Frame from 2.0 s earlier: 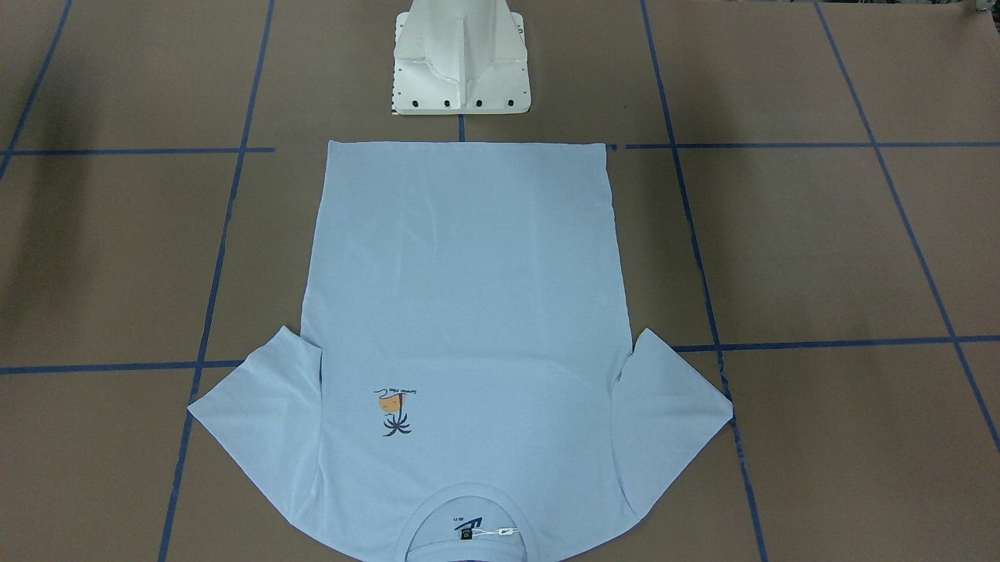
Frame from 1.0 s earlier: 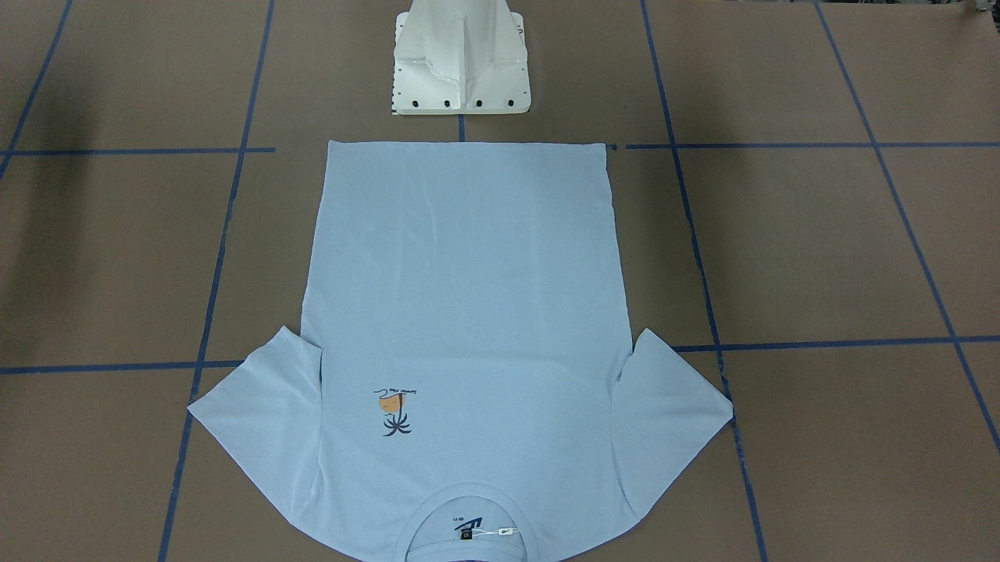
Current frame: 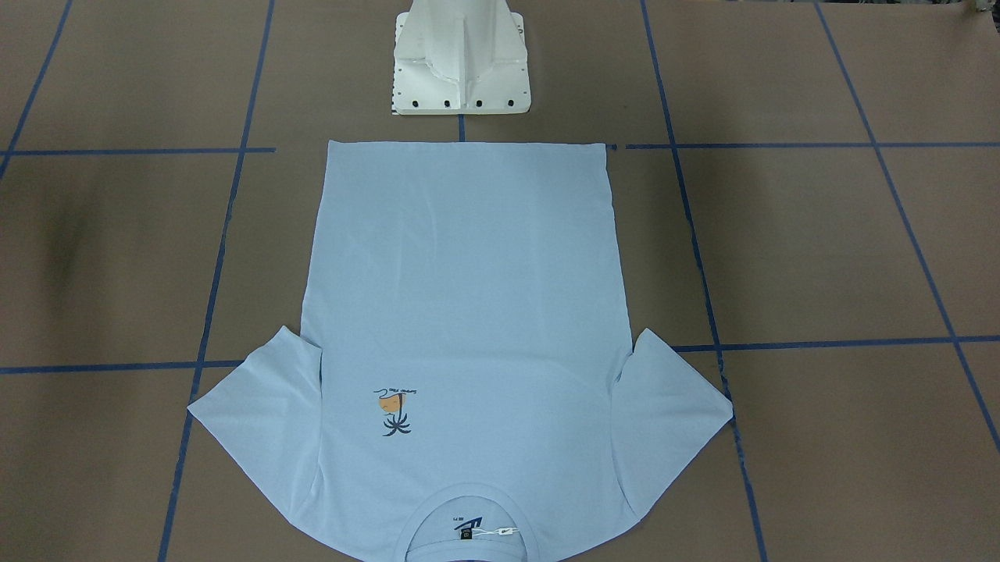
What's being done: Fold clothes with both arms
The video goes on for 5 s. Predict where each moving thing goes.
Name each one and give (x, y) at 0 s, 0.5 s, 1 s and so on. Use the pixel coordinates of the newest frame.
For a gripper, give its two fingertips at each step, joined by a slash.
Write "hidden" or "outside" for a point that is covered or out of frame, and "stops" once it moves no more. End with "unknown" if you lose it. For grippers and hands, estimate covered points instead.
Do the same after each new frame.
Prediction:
robot's right gripper: outside (97, 377)/(31, 393) (196, 399)/(158, 406) (207, 413)/(177, 418) (209, 413)/(183, 417) (205, 413)/(191, 415) (209, 415)/(209, 415) (273, 422)/(272, 422) (339, 405)/(339, 405) (360, 405)/(360, 405) (367, 408)/(367, 408)

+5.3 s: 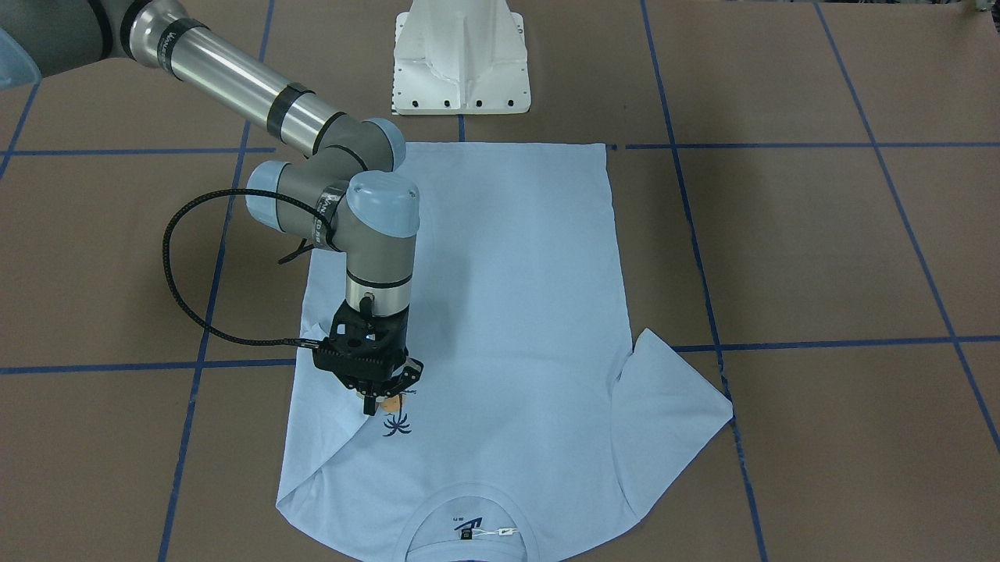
robot's left gripper: outside outside outside outside/(983, 245) (904, 324)/(856, 319) (797, 378)/(763, 380) (762, 407)/(735, 411) (747, 408)/(722, 412) (733, 405)/(715, 407) (713, 406)/(712, 406) (657, 399)/(657, 399)
robot's right gripper: (371, 411)/(371, 411) (400, 411)/(374, 408) (369, 405)/(295, 410) (163, 400)/(73, 428) (23, 373)/outside (11, 368)/outside stops

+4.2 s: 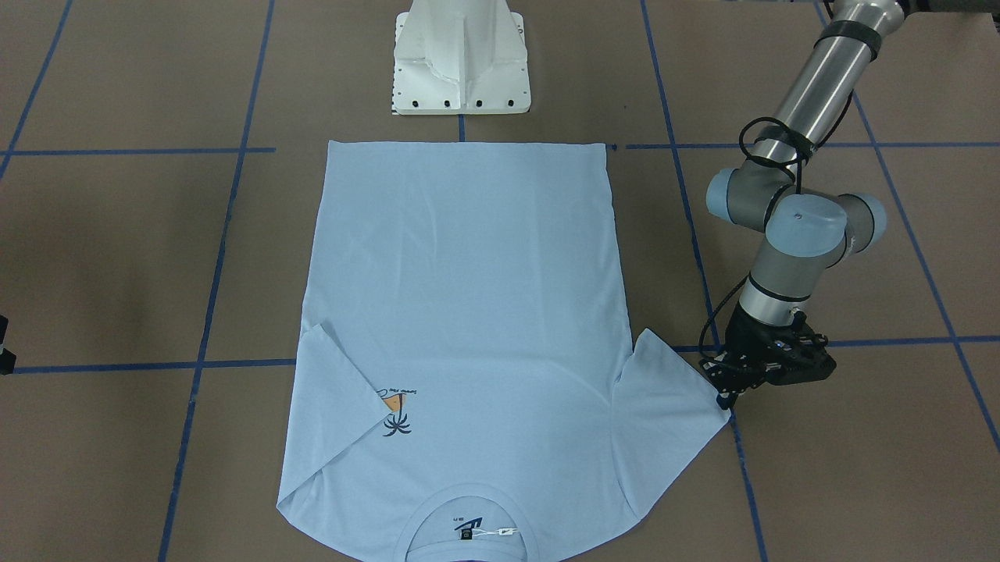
robot's left gripper: (723, 406)/(722, 406) (699, 405)/(698, 405) (633, 394)/(632, 394) (595, 392)/(594, 392) (573, 387)/(572, 387) (581, 379)/(548, 386) (615, 325)/(558, 328) (634, 245)/(579, 240) (621, 174)/(574, 171) (619, 144)/(581, 145) (615, 150)/(589, 153)
robot's right gripper: (11, 368)/outside (11, 368)/outside (11, 368)/outside (16, 369)/outside (18, 369)/outside (46, 362)/outside (195, 292)/(121, 303) (305, 196)/(246, 198) (353, 129)/(305, 130) (356, 112)/(315, 115) (357, 112)/(316, 115)

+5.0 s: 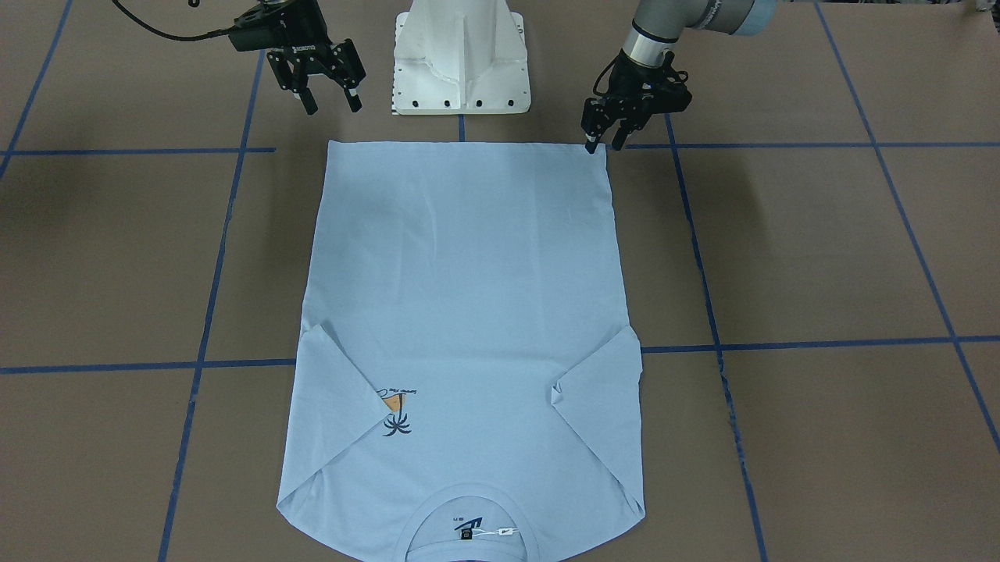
light blue t-shirt: (464, 362) (464, 362) (464, 362) (464, 362) (464, 362) (464, 362) (464, 361) (464, 355) (472, 269) (479, 239) (484, 269)
robot's left gripper: (614, 151)/(589, 153) (605, 154)/(583, 156) (594, 154)/(589, 155) (587, 151)/(587, 151) (584, 148)/(584, 148) (582, 147)/(582, 147) (581, 147)/(581, 147) (579, 137)/(578, 137) (583, 29)/(582, 29) (601, 13)/(601, 13) (636, 123)/(635, 123)
robot's right gripper: (357, 112)/(316, 115) (357, 112)/(316, 115) (356, 116)/(317, 118) (348, 137)/(318, 134) (345, 146)/(318, 143) (345, 150)/(324, 147) (340, 152)/(327, 150) (333, 145)/(332, 145) (305, 64)/(304, 64) (309, 66)/(308, 66) (301, 166)/(300, 166)

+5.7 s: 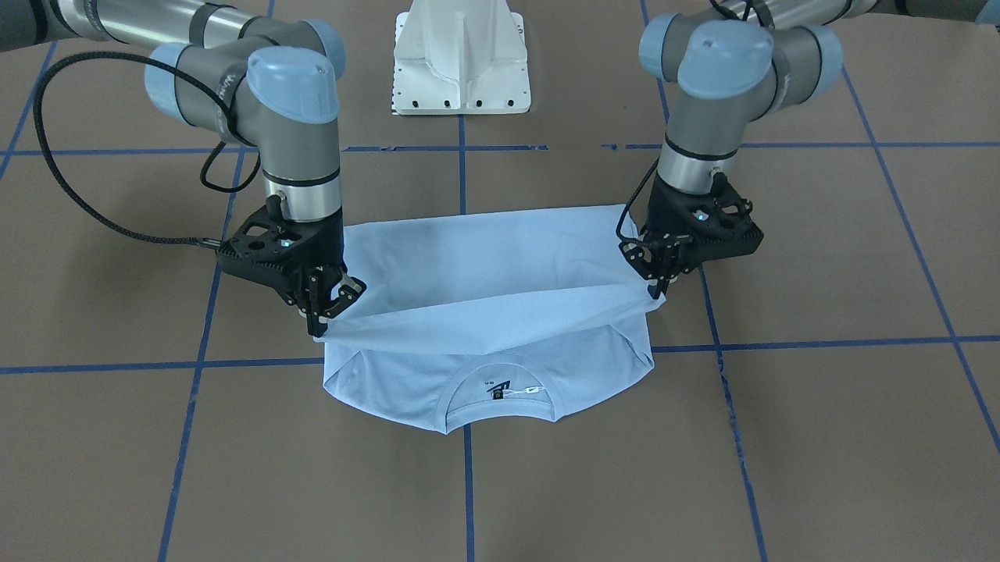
light blue t-shirt: (491, 312) (491, 312) (491, 312) (491, 312) (491, 312) (491, 312) (491, 312) (491, 312) (509, 320) (535, 330) (563, 347)
robot's left gripper: (657, 290)/(656, 290) (657, 350)/(656, 350) (658, 354)/(652, 355) (666, 311)/(617, 313) (649, 231)/(600, 229) (632, 215)/(603, 215) (631, 213)/(610, 214) (623, 214)/(618, 214) (624, 216)/(624, 216) (679, 258)/(678, 258) (754, 352)/(753, 352)
robot's right gripper: (318, 329)/(317, 329) (317, 365)/(316, 364) (323, 370)/(314, 367) (347, 363)/(289, 357) (336, 340)/(276, 345) stops

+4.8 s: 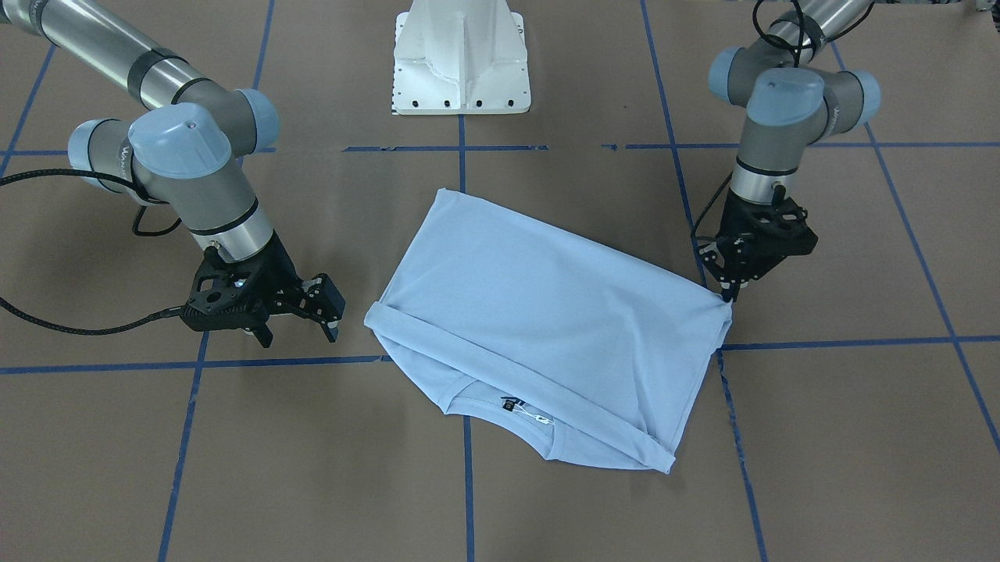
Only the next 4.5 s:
light blue t-shirt: (548, 336) (579, 359) (610, 382) (634, 401) (634, 401) (634, 401) (634, 401) (634, 401) (630, 399) (603, 386)
robot's left gripper: (725, 298)/(724, 298) (792, 417)/(792, 417) (837, 471)/(828, 471) (839, 419)/(779, 412) (841, 396)/(776, 386) stops
robot's right gripper: (333, 338)/(273, 344) (335, 338)/(275, 344) (346, 337)/(286, 342) (438, 348)/(383, 344) (509, 350)/(468, 344) (519, 348)/(483, 343) (510, 347)/(477, 343) (506, 346)/(480, 343) (494, 345)/(493, 345) (451, 322)/(450, 322)

